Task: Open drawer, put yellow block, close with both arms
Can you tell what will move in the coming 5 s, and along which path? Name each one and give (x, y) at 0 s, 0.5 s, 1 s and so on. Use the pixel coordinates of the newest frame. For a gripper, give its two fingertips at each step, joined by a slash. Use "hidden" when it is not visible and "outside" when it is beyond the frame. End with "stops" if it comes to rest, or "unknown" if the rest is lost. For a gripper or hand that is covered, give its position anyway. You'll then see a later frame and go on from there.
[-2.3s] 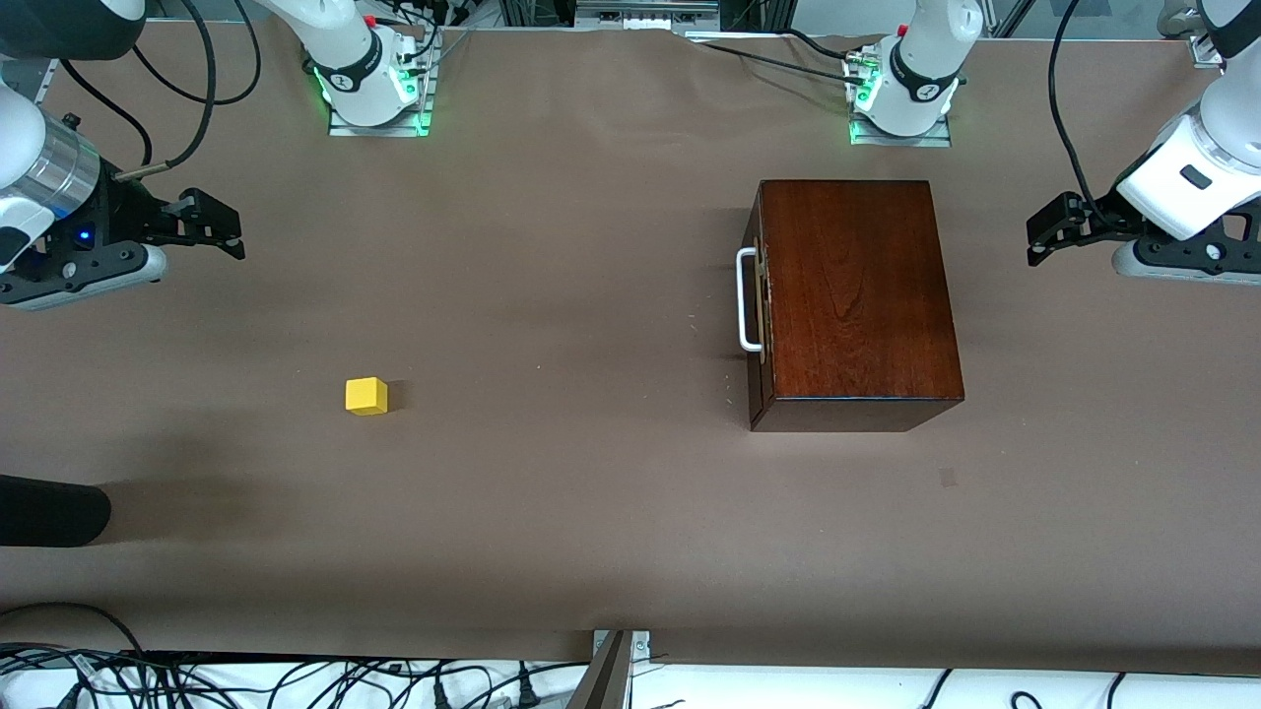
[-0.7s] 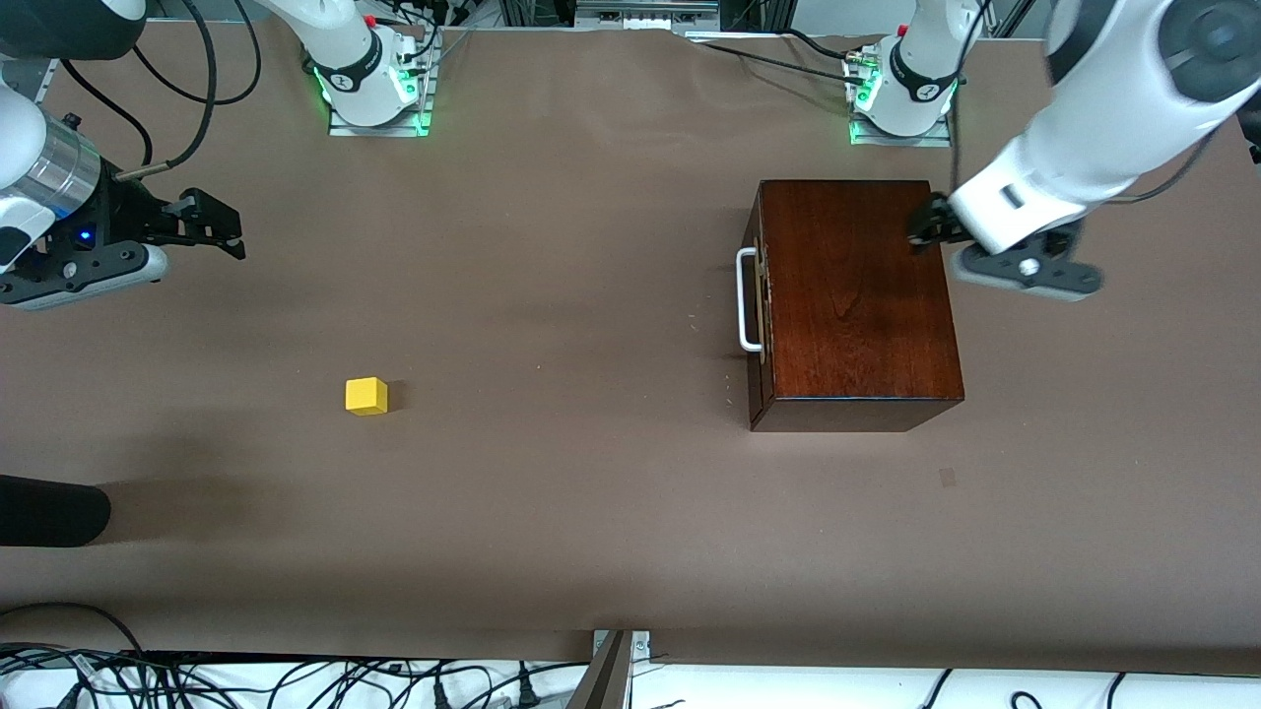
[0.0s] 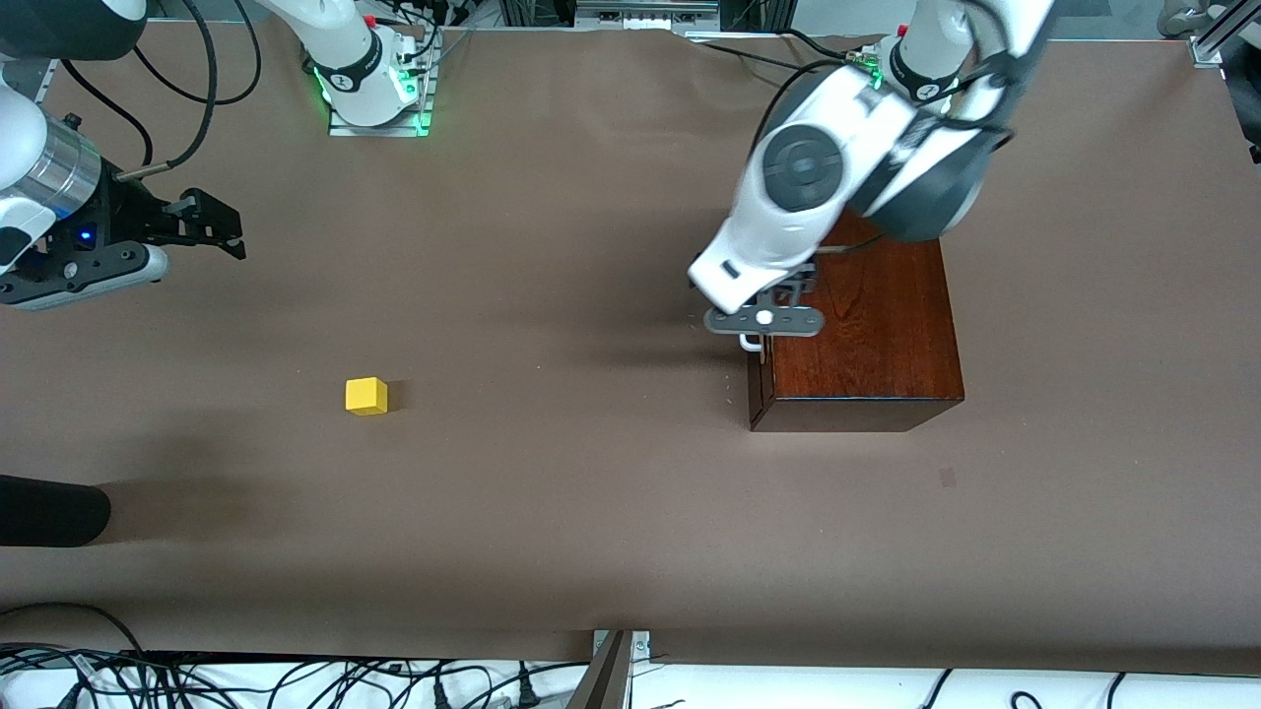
wooden drawer with white handle: (839, 299) (839, 299) (839, 299) (839, 299) (837, 299) (830, 299) (821, 299) (801, 299) (793, 299) stops
robot's left gripper: (712, 287)/(776, 290) (691, 300)/(748, 298) (694, 304)/(749, 302) (694, 306)/(748, 304) (693, 309)/(746, 307) (679, 312)/(732, 309) (666, 313)/(719, 310) (646, 309)/(699, 309) (643, 309)/(696, 309) stops
robot's right gripper: (160, 274)/(239, 253) (160, 274)/(239, 253) (161, 274)/(239, 253) (174, 285)/(251, 263) (217, 301)/(288, 278) (262, 349)/(326, 332) (301, 382)/(358, 373) (321, 394)/(375, 387) (335, 398)/(383, 392) (347, 399)/(378, 395) (338, 406)/(370, 402)

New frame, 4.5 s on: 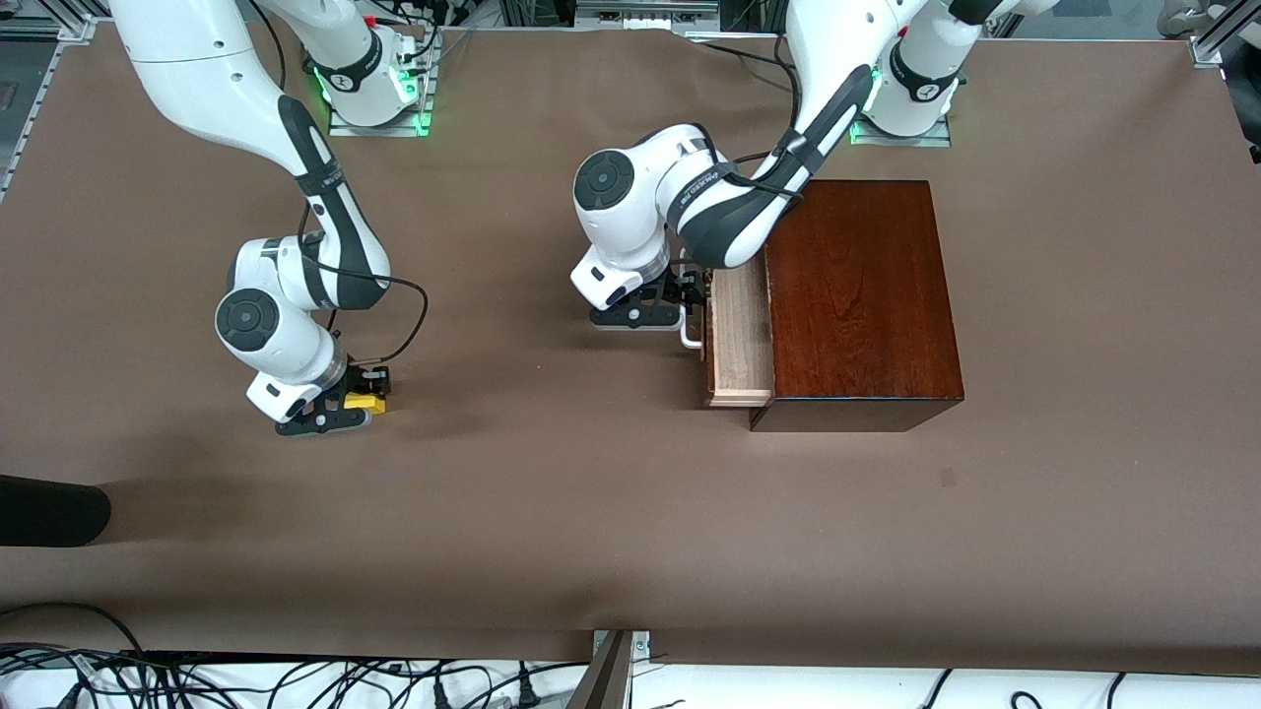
yellow block: (365, 398) (350, 400) (331, 396) (306, 376) (285, 354) (269, 337) (264, 319) (264, 307) hidden hidden (692, 246)
robot's left gripper: (632, 308)/(686, 308) (634, 307)/(687, 306) (634, 306)/(687, 305) (635, 306)/(687, 306) (637, 292)/(687, 293) (636, 287)/(688, 286) (707, 275)/(776, 269) (878, 268)/(961, 261) (1014, 267)/(1098, 270) (1044, 243)/(1126, 241) (1038, 244)/(1119, 242)
robot's right gripper: (347, 399)/(378, 395) (338, 406)/(370, 402) (310, 402)/(346, 395) (284, 378)/(322, 369) (262, 355)/(302, 346) (251, 338)/(293, 328) (237, 321)/(281, 310) (256, 297)/(301, 281) (374, 278)/(412, 251) (554, 278)/(579, 246) (677, 263)/(687, 232)

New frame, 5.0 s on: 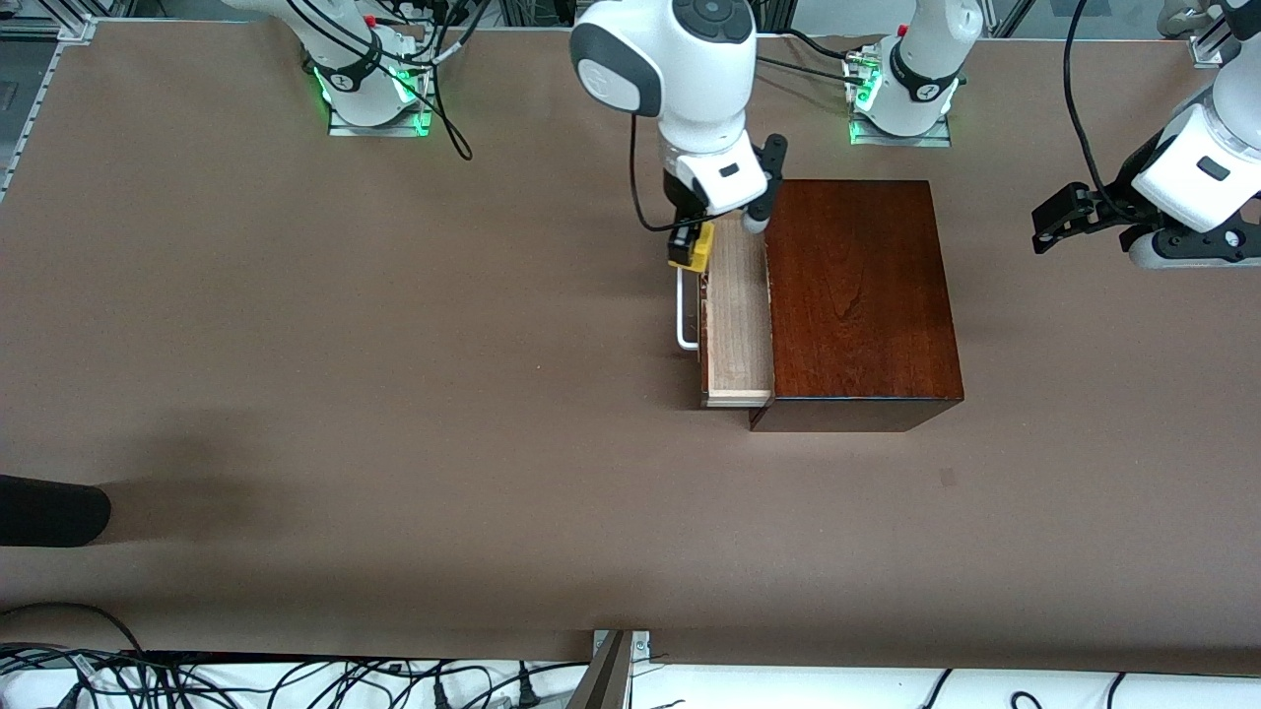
yellow block: (692, 246) (733, 253) (733, 264) (732, 269) stops
robot's left gripper: (1038, 244)/(1119, 242) (1037, 243)/(1118, 242) (1037, 243)/(1118, 242) (1037, 242)/(1118, 241) (1037, 242)/(1118, 241) (1035, 242)/(1117, 241) (1032, 241)/(1114, 241) (933, 205)/(1011, 219) (770, 192)/(825, 236) (631, 238)/(661, 288) (641, 271)/(648, 323)
robot's right gripper: (682, 262)/(692, 232) (730, 267)/(734, 238) (730, 279)/(731, 251) (728, 288)/(727, 260) (726, 295)/(724, 263) (731, 296)/(732, 246) (580, 337)/(615, 275) (344, 375)/(412, 314) (179, 324)/(259, 289) (133, 271)/(211, 252) (134, 270)/(212, 255)

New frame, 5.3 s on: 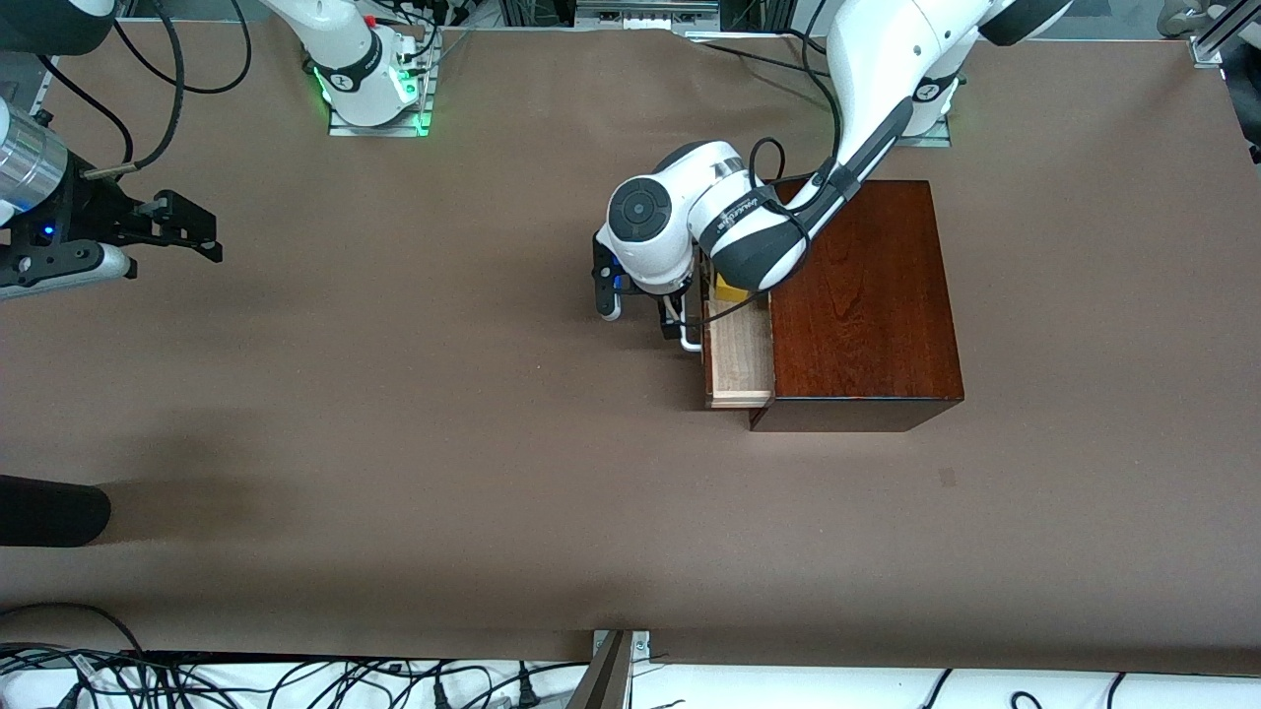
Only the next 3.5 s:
wooden drawer with white handle: (786, 299) (813, 299) (839, 299) stops
robot's left gripper: (673, 272)/(677, 324) (717, 270)/(725, 322) (728, 269)/(736, 322) (744, 247)/(778, 299) (897, 243)/(964, 287) (1021, 265)/(1105, 287) (1028, 244)/(1112, 256) (1023, 246)/(1105, 258)

